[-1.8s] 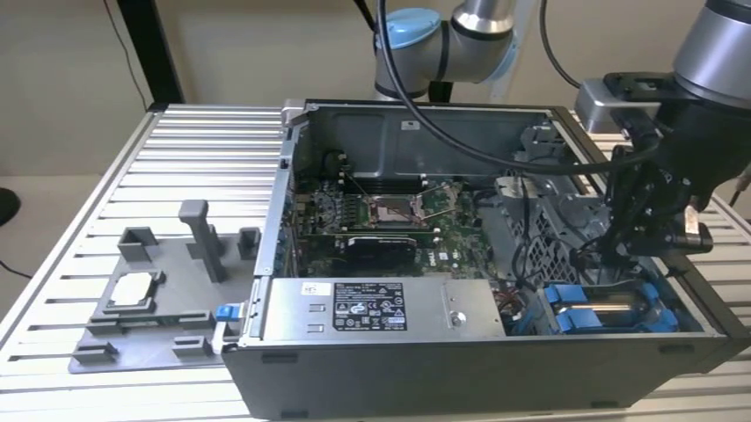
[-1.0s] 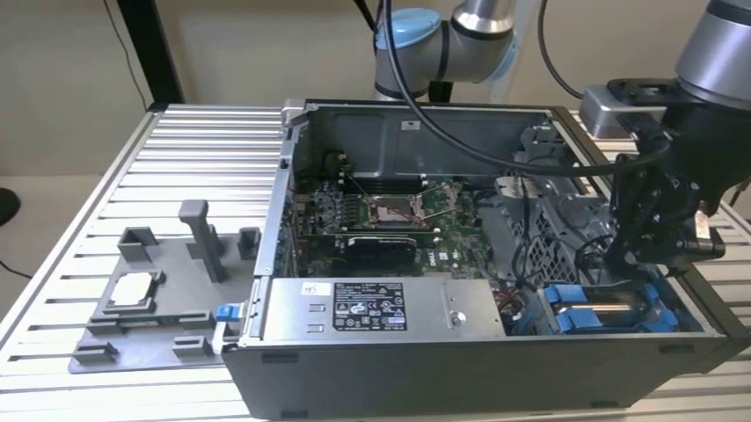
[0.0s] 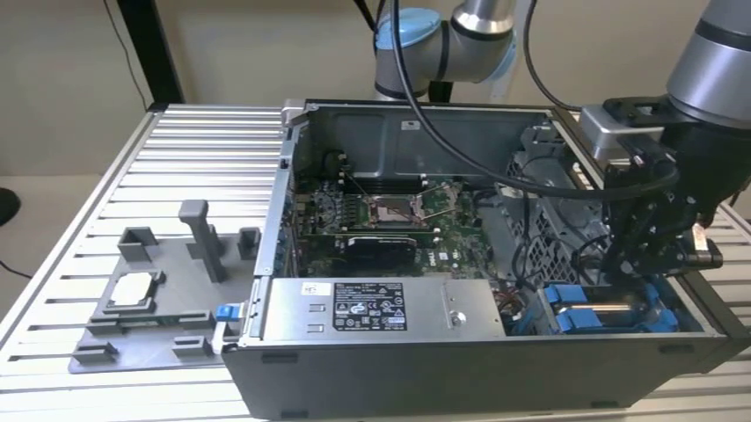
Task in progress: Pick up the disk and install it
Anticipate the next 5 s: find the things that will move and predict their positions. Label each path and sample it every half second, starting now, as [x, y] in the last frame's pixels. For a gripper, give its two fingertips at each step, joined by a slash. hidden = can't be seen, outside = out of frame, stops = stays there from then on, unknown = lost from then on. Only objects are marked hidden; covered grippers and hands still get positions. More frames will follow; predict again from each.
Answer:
gripper: [615, 272]/[615, 272] [614, 274]/[614, 274] [614, 276]/[614, 276] [613, 277]/[613, 277] [613, 277]/[613, 277] [613, 278]/[613, 278] [612, 279]/[612, 279] [611, 282]/[611, 282] [608, 286]/[608, 286] [607, 288]/[607, 288] [597, 243]/[640, 309]

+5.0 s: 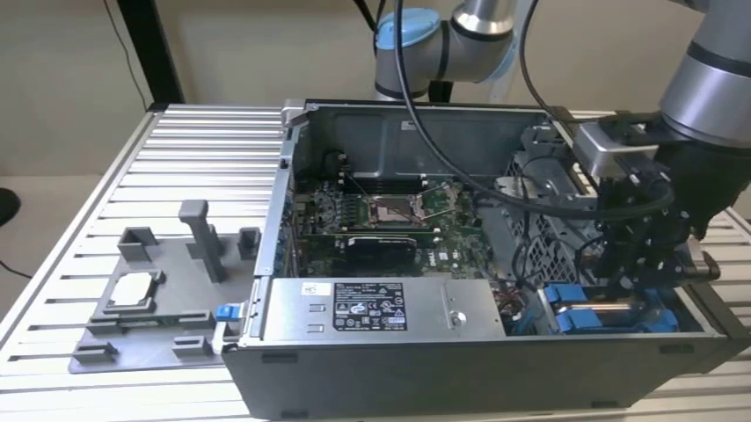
gripper: [597, 243]/[640, 309] [607, 229]/[655, 295] [617, 222]/[668, 288] [627, 220]/[678, 287] [627, 220]/[678, 286] [627, 220]/[679, 286] [627, 220]/[679, 286] [630, 218]/[682, 285] [640, 220]/[694, 289] [648, 228]/[705, 300] [653, 226]/[712, 299]

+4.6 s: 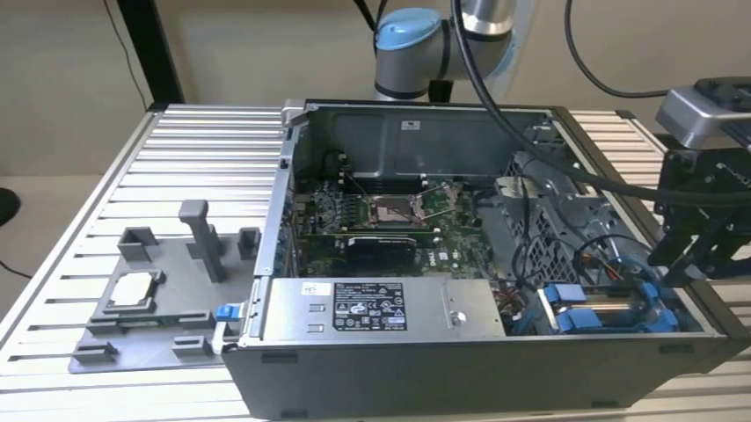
gripper: [650, 228]/[707, 300] [654, 226]/[714, 299] [656, 225]/[720, 297] [655, 226]/[720, 298] [652, 225]/[715, 297] [650, 224]/[712, 296] [670, 265]/[670, 265] [670, 265]/[670, 265] [664, 265]/[664, 265] [650, 265]/[650, 265] [633, 266]/[633, 266]

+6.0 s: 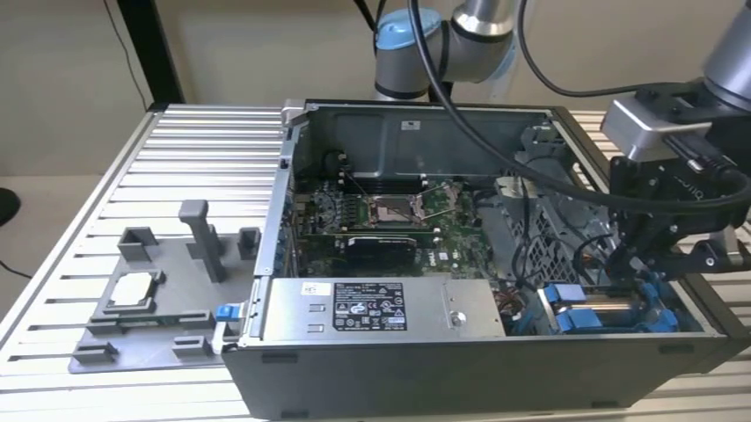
gripper: [620, 269]/[620, 269] [630, 269]/[630, 269] [642, 269]/[642, 269] [631, 226]/[694, 304] [643, 225]/[708, 303] [649, 226]/[714, 303] [655, 231]/[721, 308] [651, 232]/[715, 309] [649, 228]/[710, 306] stops

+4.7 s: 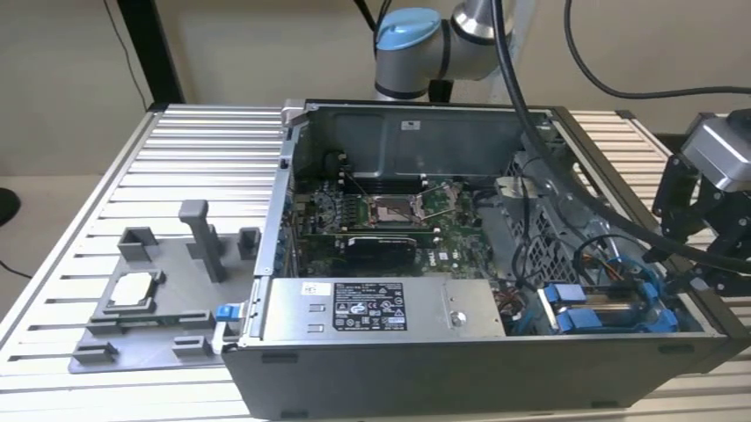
gripper: [646, 228]/[706, 305] [646, 228]/[706, 305] [646, 228]/[705, 305] [643, 226]/[702, 302] [640, 222]/[697, 297] [638, 221]/[695, 295] [630, 218]/[686, 290] [639, 261]/[639, 261] [639, 262]/[639, 262] [632, 224]/[693, 300] [638, 221]/[697, 298]

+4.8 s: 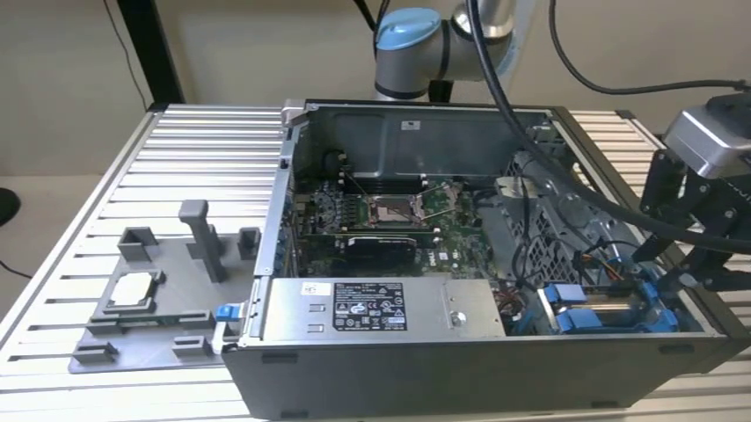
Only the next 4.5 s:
gripper: [636, 225]/[697, 302] [645, 219]/[704, 297] [657, 225]/[718, 304] [661, 233]/[721, 312] [662, 238]/[722, 318] [660, 237]/[719, 318] [657, 234]/[715, 314] [675, 274]/[675, 274] [678, 270]/[678, 270] [669, 270]/[669, 270]

